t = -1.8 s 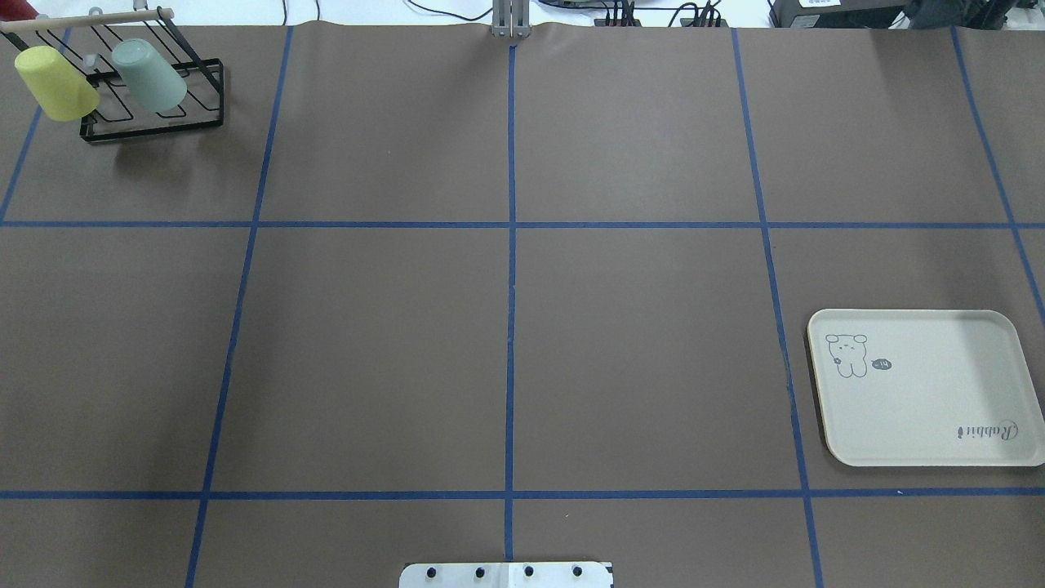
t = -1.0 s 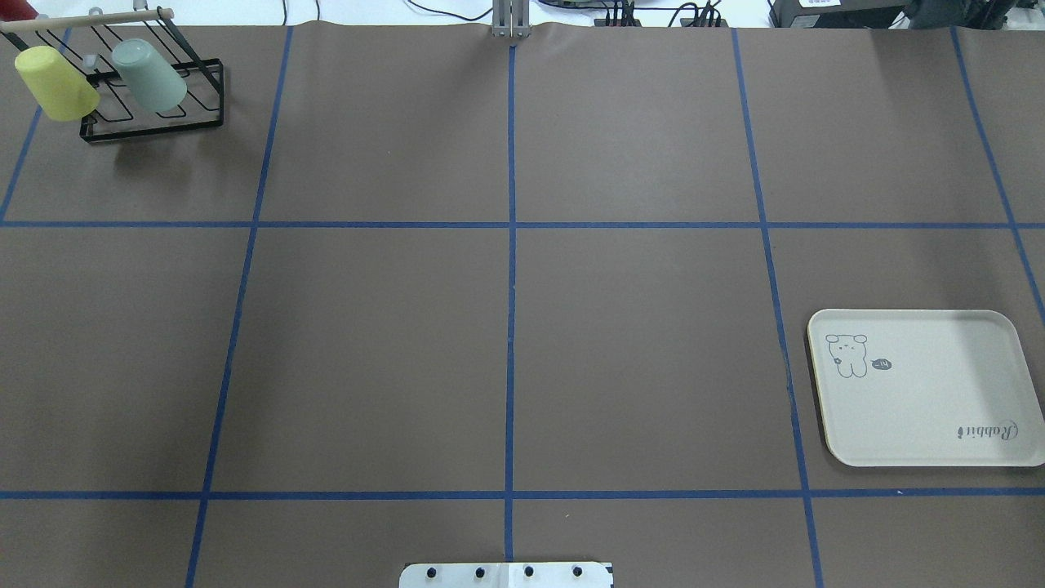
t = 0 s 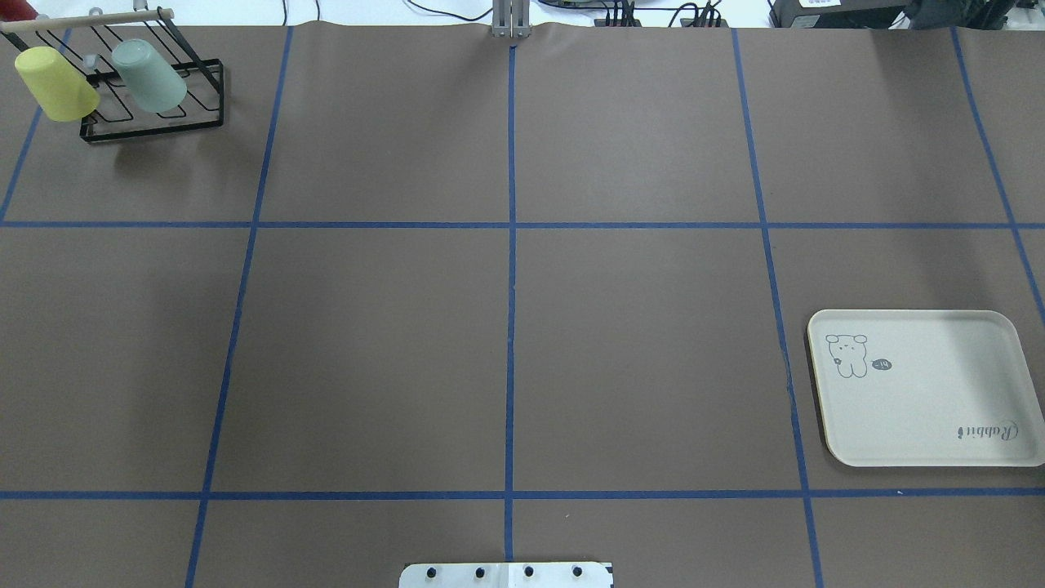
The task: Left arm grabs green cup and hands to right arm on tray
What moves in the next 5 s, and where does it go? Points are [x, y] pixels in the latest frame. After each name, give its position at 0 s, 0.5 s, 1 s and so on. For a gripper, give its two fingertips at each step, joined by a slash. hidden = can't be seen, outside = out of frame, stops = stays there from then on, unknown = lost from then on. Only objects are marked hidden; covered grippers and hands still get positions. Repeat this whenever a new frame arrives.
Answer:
robot's left gripper: outside outside/[29, 55] [22, 10]/[87, 17] [80, 30]/[144, 28] [107, 47]/[169, 45] [114, 57]/[174, 56] [116, 60]/[175, 59] [122, 65]/[179, 65] [120, 63]/[177, 64] [116, 60]/[171, 62] [125, 64]/[171, 65]

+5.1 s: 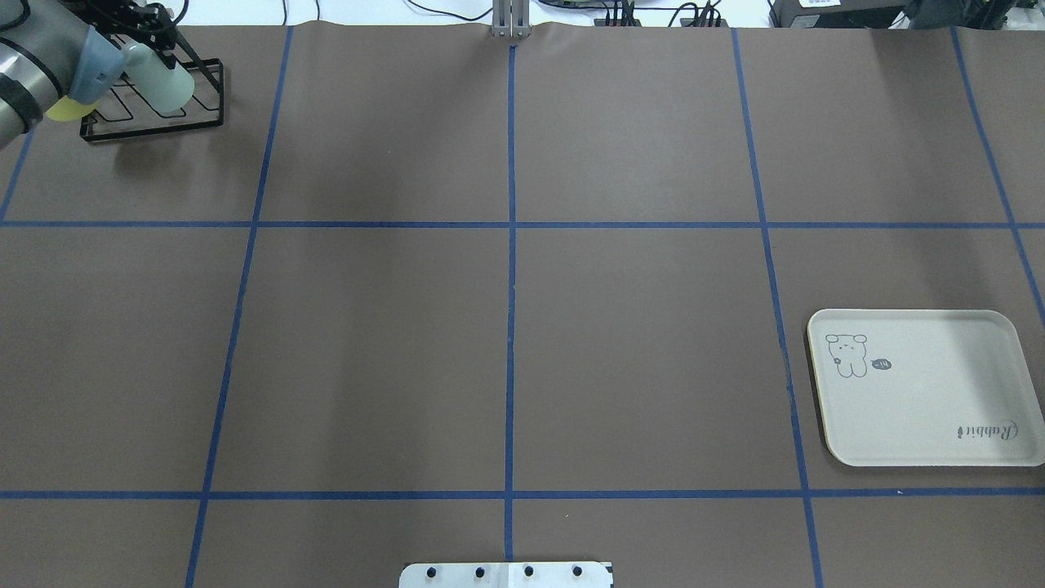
pale green cup: [158, 75] [155, 66] [144, 49] [133, 30] [121, 11] [134, 8] [176, 22] [217, 39] [244, 57] [279, 88] [314, 120]
robot's left gripper: [127, 64]/[171, 65] [126, 54]/[168, 56] [112, 35]/[155, 37] [97, 12]/[143, 14] outside outside [145, 10]/[185, 7] [196, 37]/[229, 23] [214, 47]/[244, 27] [258, 86]/[286, 63] [289, 124]/[312, 94]
robot's right gripper: outside outside outside outside outside outside [966, 115]/[1016, 115] [882, 72]/[932, 87] [782, 45]/[838, 76] [682, 60]/[725, 102] [629, 92]/[663, 137]

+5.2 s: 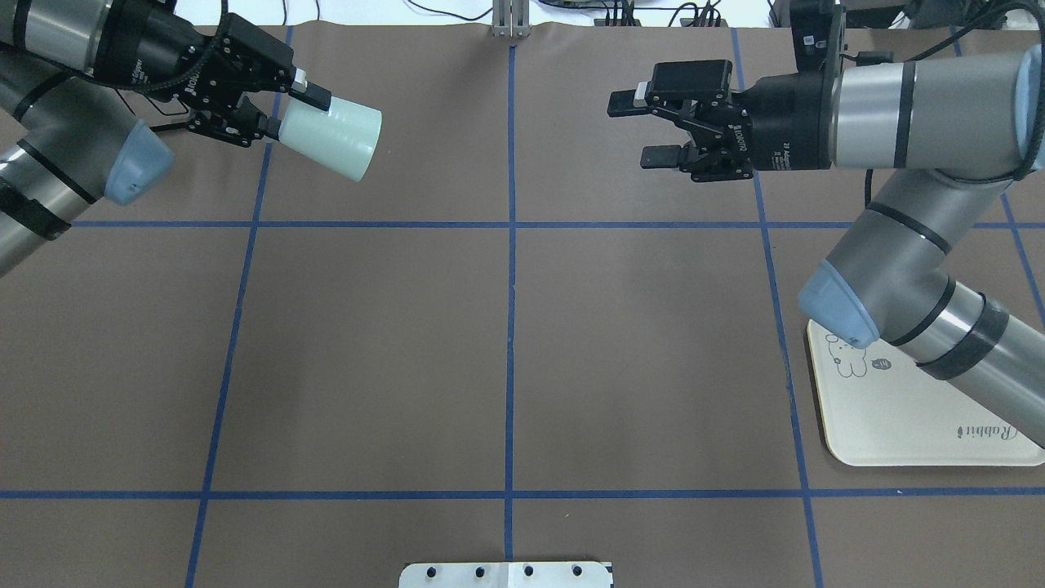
pale green cup: [330, 134] [345, 132] [346, 153] [388, 213] [422, 264] [437, 289] [451, 315] [462, 325] stops
robot's left gripper: [308, 138]/[330, 104] [334, 140]/[342, 90] [336, 176]/[334, 119] [383, 241]/[386, 188] [408, 283]/[413, 229] [421, 305]/[428, 251] [435, 330]/[444, 277] [443, 347]/[453, 295] stops
robot's right gripper: [610, 108]/[640, 156] [579, 134]/[603, 186] [556, 129]/[568, 195] [500, 197]/[498, 264] [492, 216]/[488, 279] [490, 217]/[487, 281] [484, 227]/[484, 290] [480, 235]/[483, 291] [478, 242]/[489, 296] [475, 243]/[487, 296] [468, 251]/[476, 286]

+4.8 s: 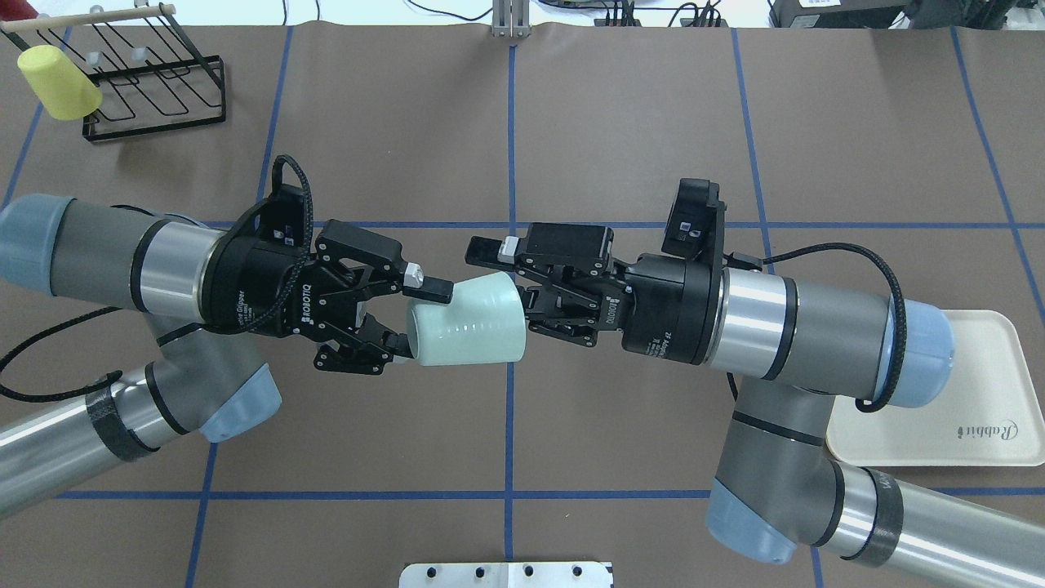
pale green cup: [467, 322] [469, 321] [470, 320] [470, 321] [470, 323] [472, 321] [474, 316] [492, 296] [536, 255] [625, 193] [725, 167]
robot's left gripper: [443, 349]/[454, 298] [444, 350]/[454, 299] [444, 350]/[455, 299] [444, 349]/[454, 298] [444, 349]/[454, 298] [445, 349]/[456, 298] [445, 349]/[456, 289] [438, 353]/[451, 284] [435, 351]/[447, 283] [419, 327]/[433, 275] [384, 269]/[408, 231]
robot's right gripper: [468, 250]/[477, 288] [468, 252]/[477, 286] [468, 251]/[477, 284] [468, 256]/[476, 282] [471, 270]/[478, 288] [476, 281]/[478, 288] [476, 283]/[479, 289] [481, 280]/[482, 284] [524, 237]/[525, 240] [616, 161]/[618, 164] [712, 137]/[715, 139]

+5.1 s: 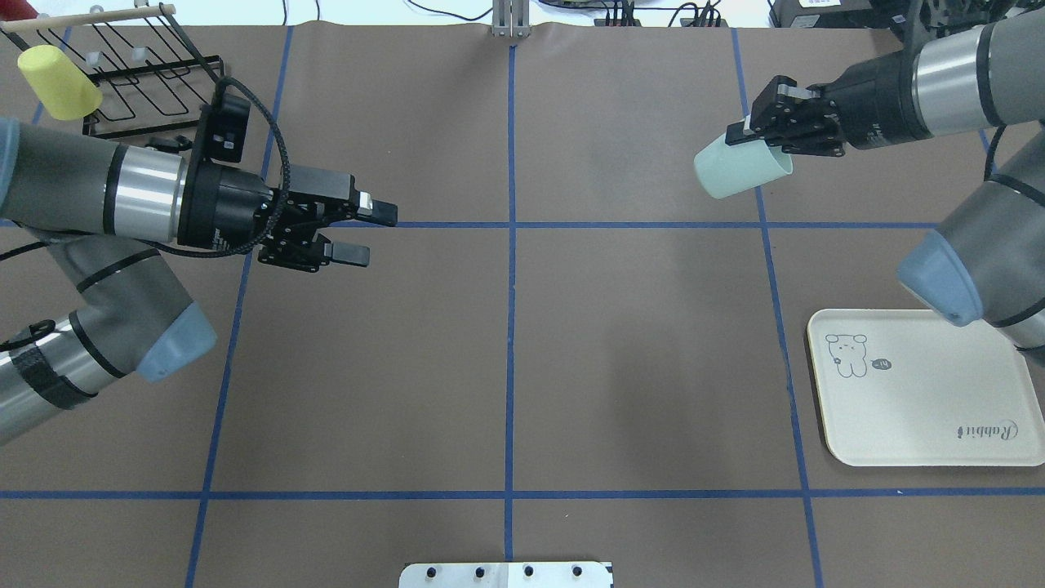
pale green cup: [743, 163] [841, 175] [928, 223] [950, 259] [945, 293] [940, 311] [934, 323] [928, 330] [923, 338] [919, 345] [918, 348]
robot's left gripper: [370, 253]/[395, 216] [267, 171]/[299, 147] [123, 169]/[162, 169] outside/[45, 191] outside outside stops
robot's right gripper: [730, 138]/[733, 140] [826, 159]/[829, 160] [909, 217]/[912, 217] [924, 259]/[927, 258] [920, 299]/[924, 297] [918, 320]/[922, 318] [907, 329]/[911, 327] [902, 338]/[905, 336] [895, 344]/[903, 341] [878, 346]/[918, 329] [912, 315]/[971, 292]

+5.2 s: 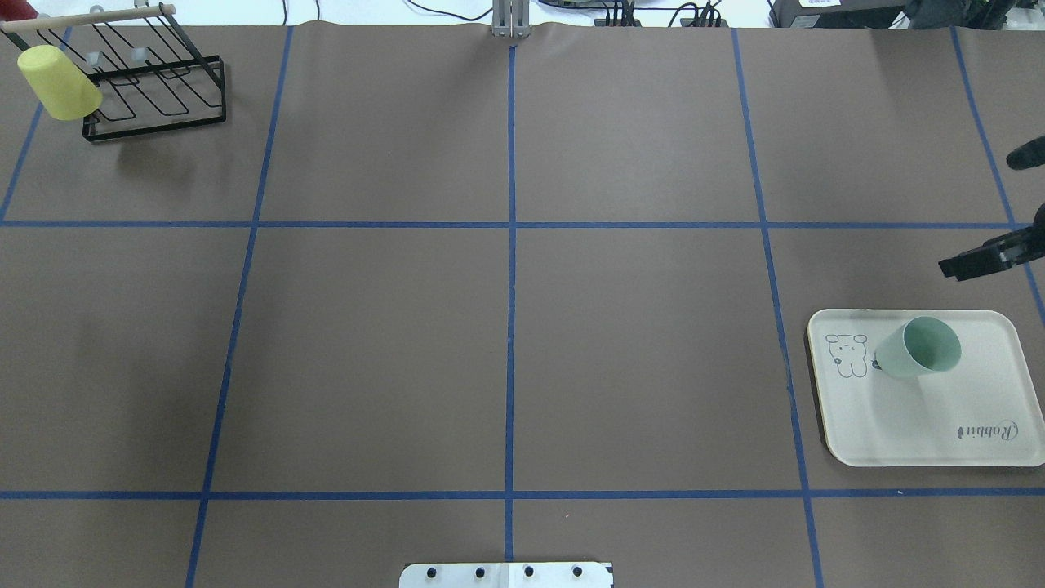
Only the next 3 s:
robot's right gripper: [945, 270]/[1006, 244] outside outside outside stops

